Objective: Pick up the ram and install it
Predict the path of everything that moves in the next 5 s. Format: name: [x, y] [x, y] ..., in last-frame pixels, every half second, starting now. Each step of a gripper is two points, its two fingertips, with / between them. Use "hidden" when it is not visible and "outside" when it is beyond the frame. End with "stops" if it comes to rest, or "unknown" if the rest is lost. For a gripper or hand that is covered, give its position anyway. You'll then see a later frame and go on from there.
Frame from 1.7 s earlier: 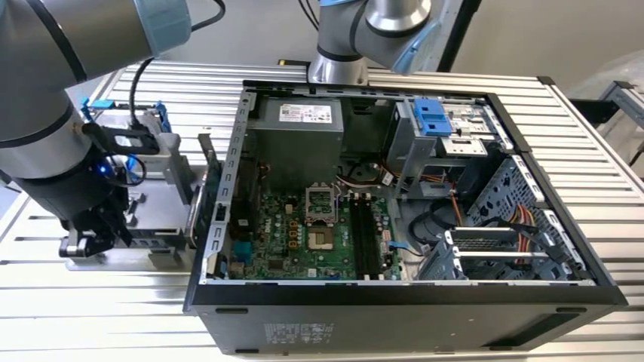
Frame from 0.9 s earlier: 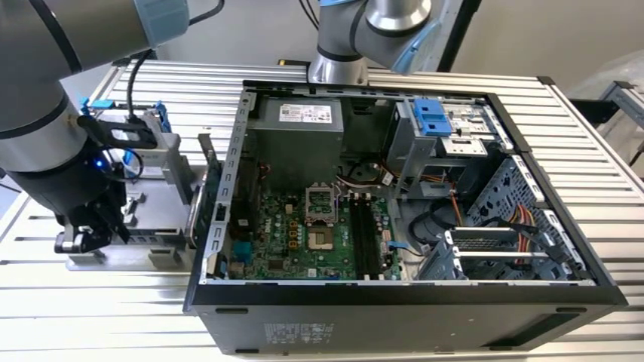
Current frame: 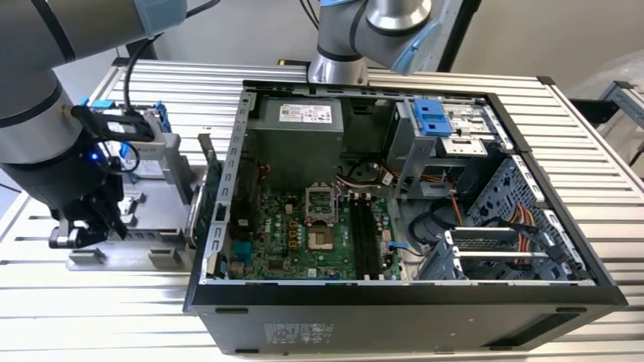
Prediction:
RAM stick: [116, 237] [113, 235] [111, 232] [109, 230] [106, 227] [104, 224] [101, 222] [98, 218] [95, 215] [92, 212] [90, 209]
gripper: [118, 236]/[118, 236] [116, 233]/[116, 233] [115, 231]/[115, 231] [113, 229]/[113, 229] [111, 226]/[111, 226] [109, 224]/[109, 224] [107, 221]/[107, 221] [105, 218]/[105, 218] [103, 215]/[103, 215] [100, 211]/[100, 211] [98, 208]/[98, 208]

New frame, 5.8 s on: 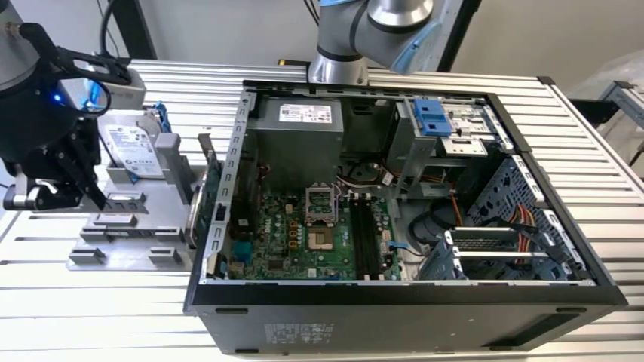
RAM stick: [86, 205] [83, 203] [80, 200] [78, 198] [76, 195] [74, 194] [72, 192] [72, 192] [71, 190] [67, 187] [62, 182]
gripper: [96, 205]/[96, 205] [94, 203]/[94, 203] [92, 200]/[92, 200] [89, 197]/[89, 197] [88, 195]/[88, 195] [86, 192]/[86, 192] [85, 191]/[85, 191] [85, 191]/[85, 191] [84, 190]/[84, 190] [81, 186]/[81, 186] [77, 181]/[77, 181]

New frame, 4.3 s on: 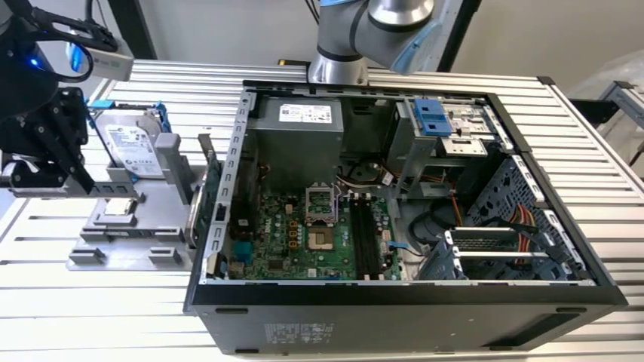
RAM stick: [69, 189] [64, 184] [61, 181] [60, 180] [60, 179] [59, 178] [59, 178] [57, 176] [55, 174] [53, 171] [50, 169]
gripper: [82, 187]/[82, 187] [79, 183]/[79, 183] [76, 178]/[76, 178] [75, 177]/[75, 177] [75, 177]/[75, 177] [74, 176]/[74, 176] [74, 176]/[74, 176] [73, 175]/[73, 175] [71, 172]/[71, 172] [68, 168]/[68, 168] [66, 165]/[66, 165]

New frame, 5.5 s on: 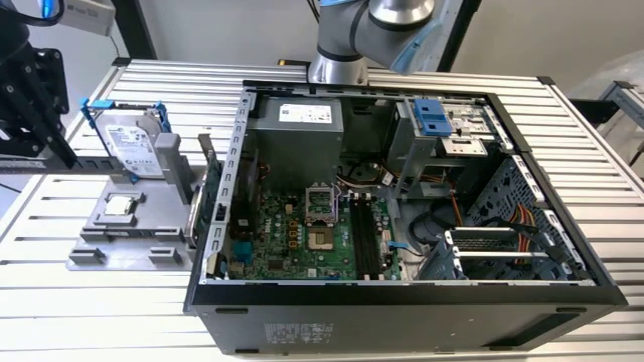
gripper: [64, 163]/[64, 163] [63, 162]/[63, 162] [62, 160]/[62, 160] [61, 159]/[61, 159] [60, 157]/[60, 157] [60, 157]/[60, 157] [60, 156]/[60, 156] [59, 156]/[59, 156] stops

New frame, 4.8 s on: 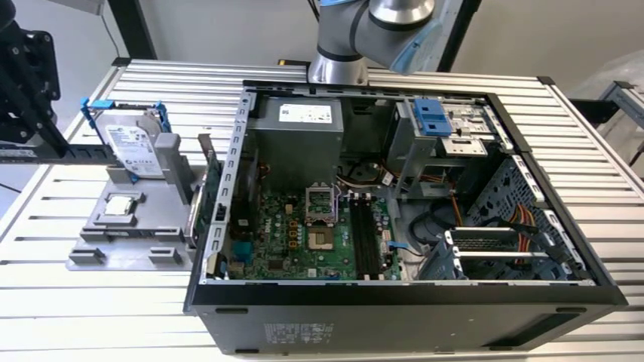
RAM stick: [39, 155] [46, 155] [53, 155] [60, 155] [68, 155] [77, 155] [84, 155] [91, 155] [98, 155] [106, 155] [113, 155]
gripper: [56, 151]/[56, 151] [58, 151]/[58, 151] [66, 152]/[66, 152] [75, 152]/[75, 152] [84, 152]/[84, 152] [92, 152]/[92, 152] [99, 152]/[99, 152] [106, 152]/[106, 152] [114, 152]/[114, 152] [121, 152]/[121, 152] [128, 153]/[128, 153]

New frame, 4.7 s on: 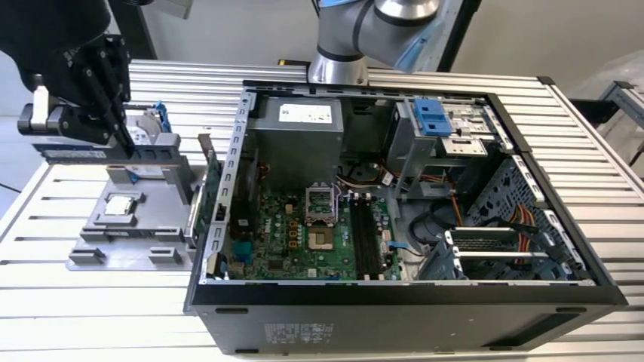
RAM stick: [109, 155] [116, 155] [123, 155] [131, 155] [140, 155] [149, 155] [158, 155] [167, 156] [176, 156] [185, 156] [193, 157]
gripper: [124, 152]/[124, 152] [131, 153]/[131, 153] [138, 153]/[138, 153] [146, 153]/[146, 153] [154, 153]/[154, 153] [164, 153]/[164, 153] [174, 153]/[174, 153] [183, 153]/[183, 153] [192, 154]/[192, 154] [201, 154]/[201, 154] [210, 154]/[210, 154]

